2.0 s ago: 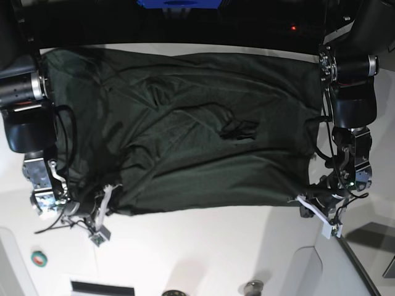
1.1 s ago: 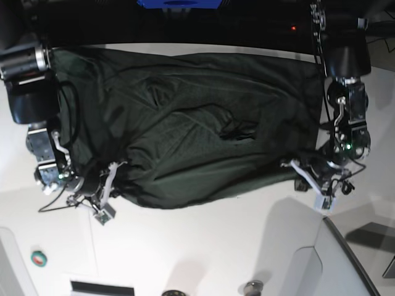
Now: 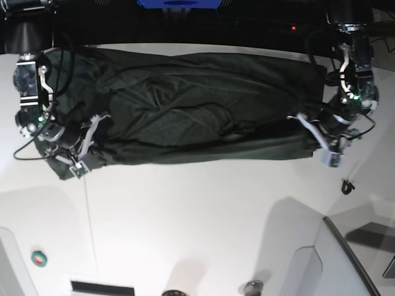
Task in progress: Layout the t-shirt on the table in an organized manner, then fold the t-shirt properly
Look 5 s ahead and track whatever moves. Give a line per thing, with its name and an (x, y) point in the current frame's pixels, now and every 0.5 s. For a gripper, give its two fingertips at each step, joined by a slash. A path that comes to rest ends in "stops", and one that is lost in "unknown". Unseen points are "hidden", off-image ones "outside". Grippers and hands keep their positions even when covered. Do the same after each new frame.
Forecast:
dark green t-shirt: (178, 108) (177, 104) (176, 103) (175, 101) stops
robot's left gripper: (307, 148)/(307, 148) (303, 137)/(302, 137) (302, 133)/(301, 133) (301, 124)/(300, 124) (300, 122)/(299, 122) (299, 122)/(298, 122) (299, 122)/(298, 122) (300, 123)/(299, 122) (300, 124)/(299, 124) (300, 117)/(299, 117) (301, 119)/(300, 119)
robot's right gripper: (105, 152)/(104, 152) (98, 141)/(97, 142) (97, 136)/(96, 137) (105, 115)/(104, 116) (63, 146)/(41, 144) (70, 146)/(53, 141) (67, 144)/(60, 142) (70, 134)/(69, 134) (54, 129)/(54, 129) (57, 116)/(56, 116) (52, 111)/(52, 111)

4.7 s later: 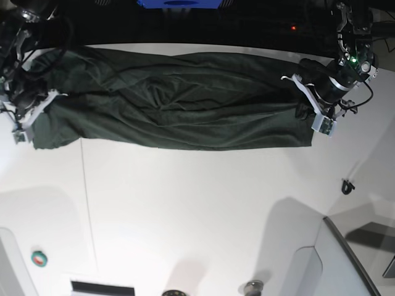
robot's left gripper: (300, 117)/(299, 117) (300, 111)/(299, 110) (305, 106)/(304, 106) (309, 108)/(308, 108) (308, 110)/(308, 109) (306, 101)/(305, 100) (314, 103)/(300, 97) (341, 110)/(314, 106) (336, 103)/(312, 102) (324, 102)/(300, 101) (297, 109)/(277, 108)
robot's right gripper: (52, 115)/(51, 115) (55, 107)/(55, 107) (60, 103)/(60, 103) (52, 105)/(51, 105) (50, 107)/(50, 107) (57, 97)/(56, 97) (60, 106)/(51, 106) (71, 124)/(50, 124) stops

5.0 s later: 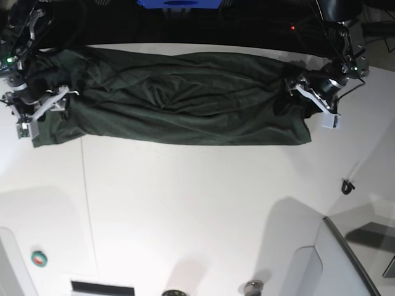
dark green t-shirt: (172, 96) (171, 96) (171, 97) (165, 97) (158, 97) (155, 97) stops
robot's left gripper: (297, 109)/(277, 108) (303, 118)/(301, 117) (313, 118)/(310, 117) (235, 119)/(233, 118) (194, 111)/(191, 109) (178, 111)/(175, 109) (172, 115)/(157, 105) (151, 115)/(128, 93) (195, 110)/(195, 110) (169, 89)/(169, 89) (165, 106)/(164, 106)

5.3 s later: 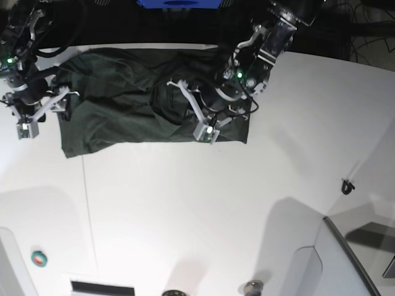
robot's left gripper: (188, 118)/(188, 118) (167, 136)/(167, 136) (131, 149)/(131, 149) (171, 96)/(171, 96) (144, 83)/(144, 83) (265, 113)/(265, 113) (291, 101)/(290, 101) (265, 103)/(265, 103) (236, 123)/(236, 123) (237, 124)/(237, 124) (234, 120)/(234, 120)
robot's right gripper: (71, 124)/(50, 125) (71, 125)/(50, 125) (70, 128)/(49, 128) (70, 128)/(49, 129) (70, 129)/(48, 129) (45, 144)/(23, 142) (61, 118)/(41, 112) (85, 109)/(68, 104) (98, 119)/(82, 113) (97, 105)/(83, 103) (108, 108)/(106, 108)

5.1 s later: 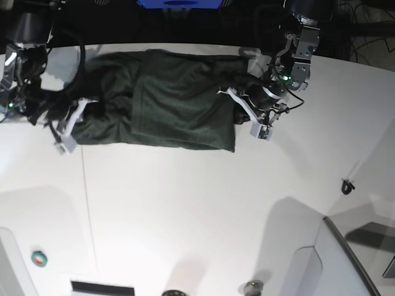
dark green t-shirt: (158, 101) (167, 103) (174, 104) (182, 103) (191, 102) stops
robot's left gripper: (234, 120)/(234, 120) (217, 120)/(217, 120) (217, 121)/(217, 121) (218, 120)/(218, 120) (291, 114)/(290, 114) (295, 103)/(294, 103) (318, 102)/(318, 102) (333, 97)/(333, 97) (335, 96)/(335, 96) (335, 91)/(335, 91) (335, 91)/(335, 91)
robot's right gripper: (105, 117)/(104, 117) (141, 119)/(139, 120) (176, 115)/(174, 116) (195, 117)/(191, 118) (228, 103)/(211, 111) (234, 106)/(218, 120) (254, 102)/(243, 120) (190, 152)/(177, 161) (217, 107)/(204, 120) (210, 120)/(196, 132) (198, 125)/(193, 129)

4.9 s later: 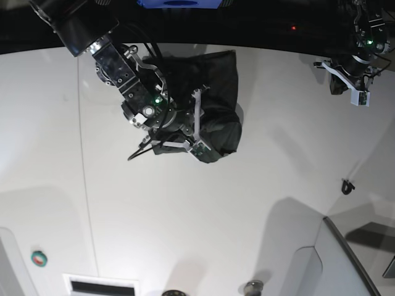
dark green t-shirt: (193, 105) (193, 105) (193, 105) (194, 103) (194, 102) (196, 100) (204, 94) (204, 94) (203, 94) (203, 100) (227, 129)
robot's left gripper: (335, 92)/(335, 92) (334, 86)/(334, 86) (337, 87)/(337, 87) (338, 88)/(338, 88) (340, 89)/(340, 89) (339, 88)/(339, 88) (337, 93)/(337, 93) (298, 95)/(284, 93) (256, 97)/(230, 90) (231, 107)/(228, 106) (237, 162)/(234, 159)
robot's right gripper: (199, 122)/(189, 131) (200, 114)/(199, 114) (228, 79)/(228, 80) (237, 56)/(236, 59) (226, 128)/(216, 137) (208, 142)/(207, 143) (228, 148)/(227, 149) (139, 139)/(137, 140) (135, 140)/(133, 141) (114, 139)/(112, 140) (84, 132)/(82, 133)

